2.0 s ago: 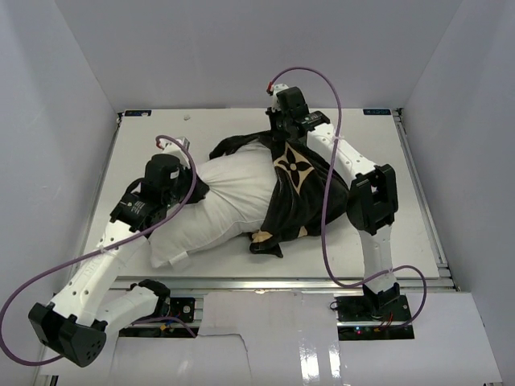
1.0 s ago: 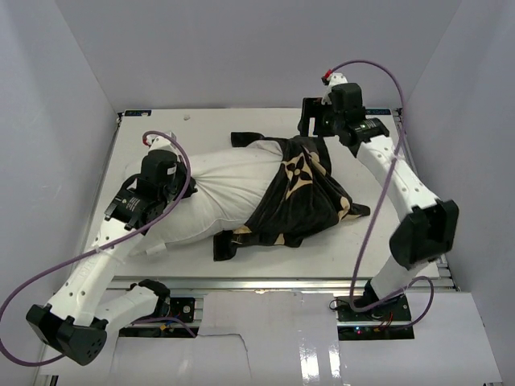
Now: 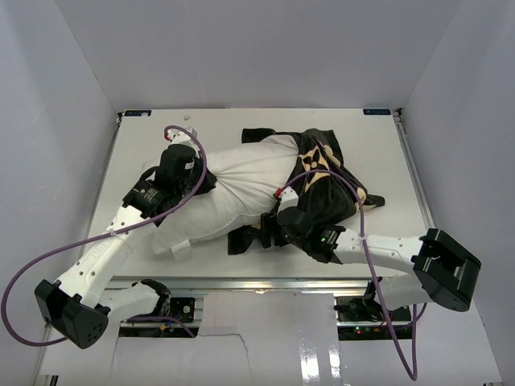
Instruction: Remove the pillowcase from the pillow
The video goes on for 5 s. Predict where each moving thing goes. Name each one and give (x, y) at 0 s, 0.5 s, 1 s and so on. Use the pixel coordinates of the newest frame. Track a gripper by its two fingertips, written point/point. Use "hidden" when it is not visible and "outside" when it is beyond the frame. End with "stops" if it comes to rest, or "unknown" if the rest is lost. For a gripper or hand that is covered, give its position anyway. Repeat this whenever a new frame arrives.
white pillow: (235, 193) (239, 181) (241, 189) (238, 202) (236, 201) (216, 179) (210, 182) (125, 180) (146, 171) (176, 173) (195, 181)
black pillowcase with tan flowers: (317, 187) (317, 172) (321, 169) (312, 168) (311, 171) (302, 183) (304, 187) (215, 219) (228, 213) (253, 192) (275, 182)
robot's left gripper: (216, 179)/(216, 179) (223, 160)/(223, 160) (223, 168)/(223, 168) (217, 192)/(217, 192) (216, 195)/(216, 195) (204, 152)/(204, 152) (186, 152)/(186, 152) (144, 154)/(144, 154) (169, 143)/(169, 143) (185, 151)/(185, 151) (189, 153)/(189, 153)
robot's right gripper: (258, 233)/(277, 227) (306, 207)/(306, 207) (344, 195)/(344, 195) (343, 179)/(360, 182) (306, 145)/(322, 139) (323, 150)/(323, 150) (346, 152)/(346, 152) (350, 146)/(359, 148) (277, 222)/(288, 214) (263, 225)/(273, 221) (314, 196)/(314, 196)

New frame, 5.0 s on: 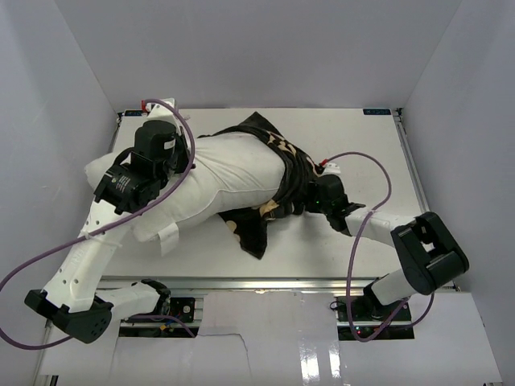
white pillow: (193, 180) (217, 186) (223, 188) (197, 181) (191, 174) (166, 159) (163, 171) (201, 190) (218, 195) (216, 194) (195, 184)
black pillowcase with tan flowers: (272, 182) (307, 181) (325, 176) (325, 177) (331, 179) (336, 180) (335, 180) (341, 181) (340, 179) (340, 179) (336, 177)
robot's left gripper: (188, 152)/(188, 152) (197, 160)/(197, 160) (186, 155)/(186, 155) (167, 146)/(167, 146) (174, 132)/(174, 132) (151, 119)/(151, 119) (146, 137)/(146, 137) (164, 178)/(164, 178) (181, 181)/(205, 175) (270, 199)/(289, 207) (229, 147)/(251, 145)
robot's right gripper: (304, 199)/(304, 199) (346, 183)/(346, 183) (369, 170)/(369, 170) (383, 170)/(383, 170) (388, 159)/(388, 159) (408, 170)/(408, 170) (410, 175)/(410, 175) (394, 185)/(394, 185) (389, 182)/(389, 182) (383, 187)/(383, 187) (384, 187)/(384, 187)

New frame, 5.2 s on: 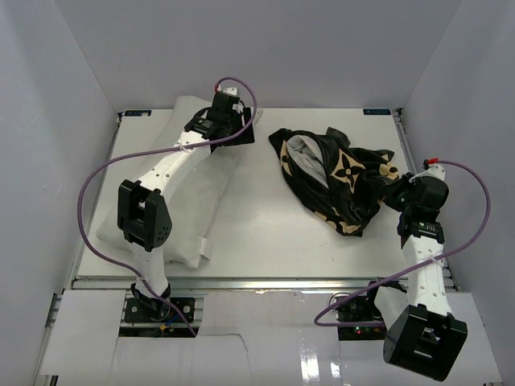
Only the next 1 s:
robot's left gripper: (230, 141)/(253, 139) (249, 154)/(275, 156) (236, 172)/(264, 180)
robot's right gripper: (384, 187)/(384, 187) (341, 185)/(362, 192) (312, 197)/(334, 193)

